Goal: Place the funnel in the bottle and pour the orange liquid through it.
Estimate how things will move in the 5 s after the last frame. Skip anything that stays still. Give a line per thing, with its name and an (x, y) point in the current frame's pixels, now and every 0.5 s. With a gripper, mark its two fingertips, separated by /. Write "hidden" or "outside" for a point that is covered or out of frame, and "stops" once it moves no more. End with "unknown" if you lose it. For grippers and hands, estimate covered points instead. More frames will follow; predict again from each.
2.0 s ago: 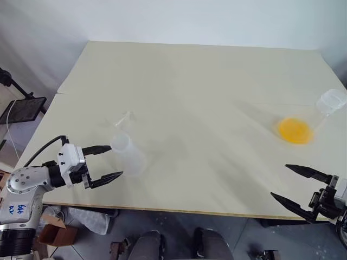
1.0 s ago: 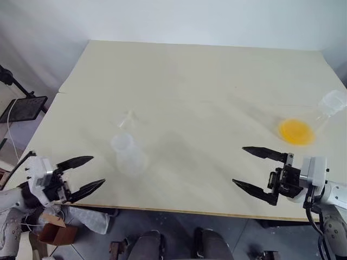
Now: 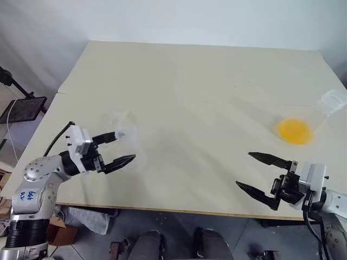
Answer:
frosted plastic conical flask: (130, 150) (127, 155) (138, 150) (180, 135) (211, 132) stops
tall clear carafe: (311, 118) (311, 118) (315, 120) (317, 121) (316, 120) (313, 119) stops
left gripper: (124, 134)/(136, 155) (123, 134)/(136, 151) (133, 129)/(146, 144) (182, 116)/(192, 132) (219, 113)/(227, 129) (187, 109)/(194, 129) (140, 117)/(150, 137) (68, 151)/(88, 164) (90, 132)/(110, 143) (112, 117)/(129, 126) (122, 115)/(131, 119)
right gripper: (235, 181)/(248, 153) (235, 182)/(248, 154) (239, 183)/(253, 157) (250, 185)/(273, 163) (257, 188)/(288, 170) (248, 176)/(275, 156) (236, 170)/(257, 145) (219, 177)/(230, 147) (220, 179)/(231, 150) (221, 180)/(232, 151) (221, 180)/(233, 152)

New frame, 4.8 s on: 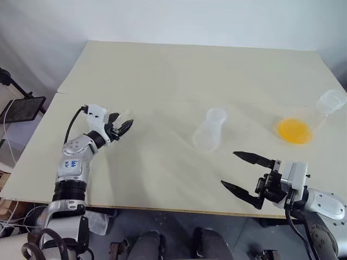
small clear funnel: (123, 119) (128, 114) (160, 110) (192, 106) (219, 105) (218, 107) (218, 109) stops
left gripper: (119, 114)/(133, 120) (126, 118)/(128, 119) (155, 113)/(156, 115) (184, 109)/(184, 111) (208, 107)/(208, 109) (184, 116)/(186, 126) (159, 125)/(164, 143) (146, 128)/(154, 151) (149, 125)/(159, 148) stops
right gripper: (221, 180)/(233, 153) (221, 179)/(234, 152) (228, 179)/(245, 154) (235, 179)/(256, 156) (240, 178)/(264, 157) (278, 179)/(296, 166) (315, 179)/(328, 176) (329, 157)/(346, 159) (313, 117)/(345, 118) (309, 103)/(342, 103) (313, 98)/(340, 99)

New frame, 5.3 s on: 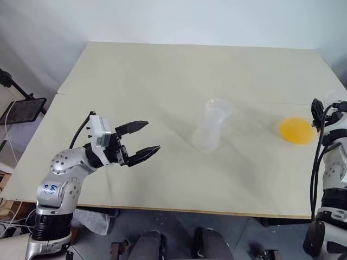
tall clear carafe: (312, 118) (292, 102) (265, 100) (264, 96) (265, 87) (266, 79) (268, 75) (269, 72) (269, 71) (270, 70) (272, 67)
left gripper: (149, 122)/(160, 147) (149, 125)/(160, 148) (154, 121)/(165, 145) (155, 121)/(166, 144) (155, 121)/(166, 144) (156, 120)/(166, 144) (156, 119)/(167, 143) (156, 118)/(168, 141) stops
right gripper: (315, 99)/(338, 100) (285, 82)/(311, 81) (250, 90)/(274, 77) (243, 97)/(260, 77) (240, 101)/(250, 77) (236, 105)/(239, 77) (236, 105)/(237, 76) (237, 104)/(237, 75) (237, 104)/(237, 75) (238, 103)/(236, 75) (239, 101)/(237, 73)

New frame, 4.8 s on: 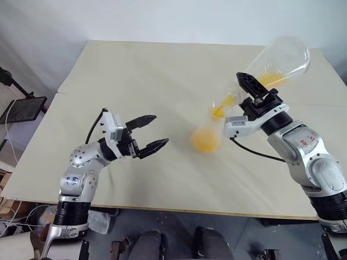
tall clear carafe: (272, 68) (273, 66) (274, 65) (276, 64) (274, 64) (271, 66) (280, 80) (297, 97) (306, 111) (310, 116) (310, 116)
left gripper: (157, 116)/(169, 139) (158, 116)/(170, 139) (158, 116)/(170, 139) (159, 116)/(171, 139) (159, 116)/(171, 139) (159, 116)/(171, 139) (158, 116)/(170, 139) (159, 115)/(171, 138) (160, 113)/(172, 137) (158, 118)/(169, 142) (147, 131)/(156, 155)
right gripper: (239, 101)/(236, 73) (240, 100)/(238, 72) (241, 99)/(239, 71) (242, 99)/(240, 71) (242, 100)/(239, 72) (239, 98)/(239, 70) (256, 81)/(275, 67) (293, 74)/(321, 73) (310, 82)/(340, 85) (323, 101)/(346, 102) (276, 156)/(295, 138)

